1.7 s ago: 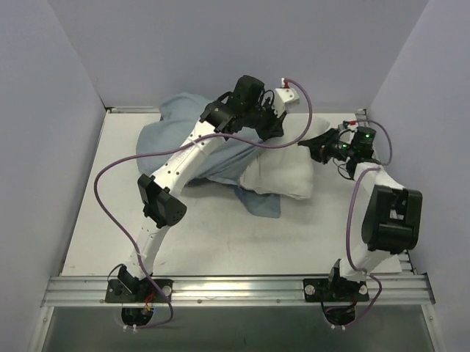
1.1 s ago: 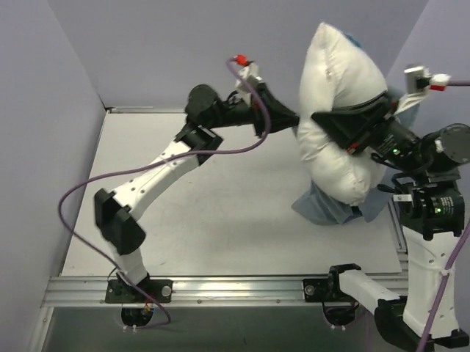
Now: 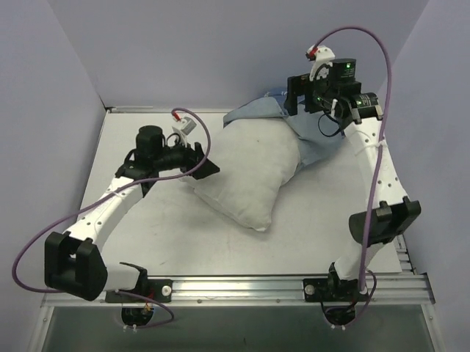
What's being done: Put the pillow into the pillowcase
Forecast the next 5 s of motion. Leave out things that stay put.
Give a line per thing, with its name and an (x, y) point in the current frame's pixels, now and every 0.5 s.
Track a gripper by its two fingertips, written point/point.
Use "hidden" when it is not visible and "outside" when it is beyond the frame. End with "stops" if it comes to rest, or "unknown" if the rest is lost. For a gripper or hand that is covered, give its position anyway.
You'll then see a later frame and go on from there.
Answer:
white pillow: (258, 158) (258, 158) (266, 164) (267, 180) (268, 199) (268, 216) (268, 216) (265, 212) (260, 204) (257, 202) (261, 206)
blue pillowcase: (297, 126) (297, 127) (315, 143) (311, 170) (310, 199) (313, 221) (312, 220) (307, 212) (297, 200) (290, 205) (290, 205)
robot's left gripper: (208, 161)/(219, 168) (216, 171)/(227, 174) (226, 169)/(226, 169) (228, 170)/(228, 170) (224, 176)/(224, 176) (211, 192)/(218, 188) (197, 195)/(210, 190) (218, 198)/(219, 198) (217, 177)/(217, 177) (187, 180)/(194, 172) (202, 209)/(206, 206)
robot's right gripper: (282, 106)/(310, 99) (288, 134)/(290, 134) (260, 157)/(262, 155) (234, 170)/(235, 170) (246, 185)/(247, 185) (235, 206)/(237, 199) (248, 150)/(269, 141) (233, 163)/(234, 163) (194, 167)/(197, 167) (250, 153)/(272, 146) (280, 197)/(299, 187)

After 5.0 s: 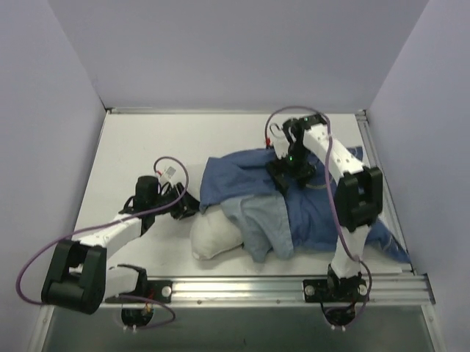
white pillow: (262, 204) (258, 190) (254, 176) (230, 146) (187, 104) (161, 83) (213, 147) (222, 155) stops
blue pillowcase: (290, 203) (285, 181) (280, 159) (254, 138) (210, 114) (178, 105) (203, 156) (209, 166) stops
robot's left gripper: (202, 209)/(206, 206) (197, 198)/(204, 190) (208, 214)/(217, 205) (229, 177)/(229, 177) (190, 135)/(190, 135) (166, 44)/(166, 44) (261, 176)/(261, 176) (255, 163)/(265, 170) (253, 122)/(266, 131) (252, 134)/(256, 137) (285, 139)/(285, 139)
robot's right gripper: (280, 196)/(299, 187) (272, 165)/(293, 156) (253, 195)/(259, 188) (209, 186)/(210, 185) (189, 159)/(190, 158) (195, 89)/(197, 87) (268, 198)/(270, 199) (310, 166)/(320, 171) (286, 159)/(294, 166) (283, 168)/(285, 170) (268, 153)/(269, 155)

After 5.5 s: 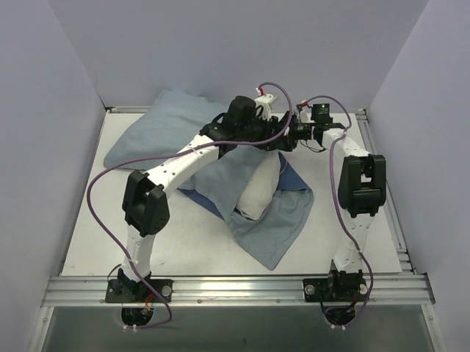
white pillow: (219, 154) (214, 154) (205, 149) (198, 153) (193, 158) (191, 158) (191, 158) (197, 157) (205, 154) stops
blue pillowcase: (207, 167) (203, 167) (196, 164) (189, 166) (182, 170) (181, 170) (181, 170) (187, 169) (195, 167) (195, 167) (198, 166)
robot's left gripper: (276, 142)/(284, 145) (244, 148)/(258, 160) (245, 174)/(245, 174) (252, 141)/(263, 150) (245, 136)/(258, 150) (230, 130)/(244, 137) (214, 127)/(228, 132) (209, 137)/(221, 141) (237, 120)/(250, 133) (246, 133)/(250, 137) (271, 132)/(271, 132)
robot's right gripper: (263, 137)/(268, 146) (271, 160)/(279, 173) (250, 172)/(252, 175) (234, 181)/(236, 187) (263, 172)/(276, 175) (260, 192)/(268, 181) (253, 188)/(255, 185) (288, 147)/(289, 147) (298, 161)/(304, 166) (262, 145)/(271, 156) (246, 148)/(246, 151)

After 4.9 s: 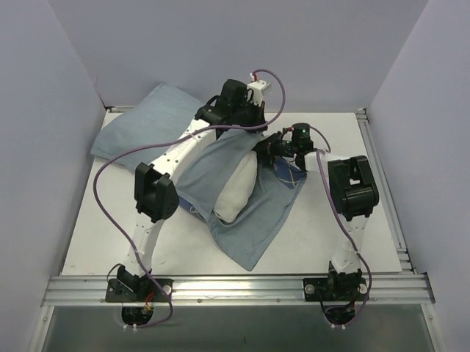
white pillow: (205, 154) (206, 149) (204, 151) (201, 153) (198, 154) (195, 156) (189, 160) (185, 164) (184, 164) (183, 167) (181, 169)
blue pillowcase: (198, 167) (198, 162) (197, 163) (194, 163) (191, 164) (189, 164) (184, 168) (180, 173) (180, 174) (179, 176) (178, 177)
robot's left gripper: (269, 130)/(269, 130) (259, 152)/(271, 160) (234, 157)/(244, 167) (239, 173)/(239, 173) (250, 173)/(255, 192) (240, 185)/(241, 188) (221, 196)/(221, 196) (218, 204)/(218, 204) (216, 204)/(216, 204) (211, 210)/(211, 210) (210, 211)/(210, 211)
robot's right gripper: (246, 150)/(247, 153) (269, 129)/(271, 141) (255, 164)/(261, 174) (243, 176)/(244, 178) (286, 151)/(295, 156) (274, 180)/(282, 178) (292, 175)/(294, 175) (271, 184)/(280, 178) (268, 202)/(270, 199) (294, 171)/(295, 170) (268, 201)/(275, 194)

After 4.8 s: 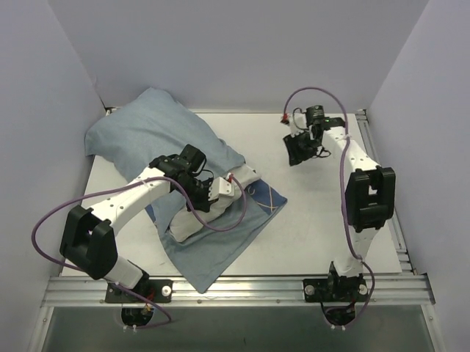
white pillow: (181, 169) (180, 169) (180, 169) (182, 169) (183, 169) (187, 170) (188, 170) (190, 164) (214, 155) (219, 149) (214, 146)
blue pillowcase: (178, 177) (178, 177) (178, 177) (181, 175) (184, 176) (188, 178) (189, 178) (188, 174) (211, 174) (213, 166) (207, 161)
robot's left gripper: (209, 211)/(209, 211) (210, 212)/(210, 212) (209, 212)/(209, 212) (209, 213)/(209, 213) (205, 215)/(205, 215) (215, 195)/(217, 213) (225, 180)/(232, 204) (228, 181)/(228, 181) (260, 159)/(260, 159) (268, 142)/(268, 142) (263, 133)/(263, 133)
robot's right gripper: (290, 164)/(296, 161) (262, 208)/(268, 201) (266, 206)/(267, 205) (279, 176)/(280, 176) (293, 174)/(295, 174) (298, 183)/(305, 184) (279, 178)/(284, 181) (262, 196)/(268, 199) (293, 171)/(297, 173) (255, 175)/(259, 181) (245, 164)/(249, 168)

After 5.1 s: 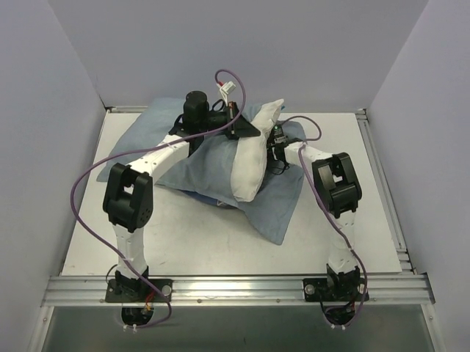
white pillow: (213, 146) (213, 151) (218, 157) (216, 160) (216, 159) (215, 153) (217, 153) (218, 156) (220, 160) stops
blue pillowcase: (206, 160) (211, 162) (223, 163) (220, 164) (219, 164) (220, 163) (224, 164) (223, 167) stops
robot's left gripper: (261, 133)/(261, 133) (254, 144)/(254, 144) (239, 172)/(239, 172) (243, 176)/(243, 176) (244, 176)/(244, 176) (241, 162)/(241, 162) (254, 177)/(254, 177) (256, 163)/(256, 163) (256, 179)/(256, 179) (274, 155)/(279, 155) (263, 166)/(269, 183)
robot's right gripper: (249, 167)/(250, 169) (274, 170)/(275, 171) (291, 163)/(292, 165) (285, 175)/(292, 181) (265, 179)/(274, 186) (290, 186)/(291, 187) (293, 158)/(294, 159) (279, 186)/(280, 186) (299, 156)/(300, 157) (276, 175)/(277, 175) (287, 168)/(288, 168)

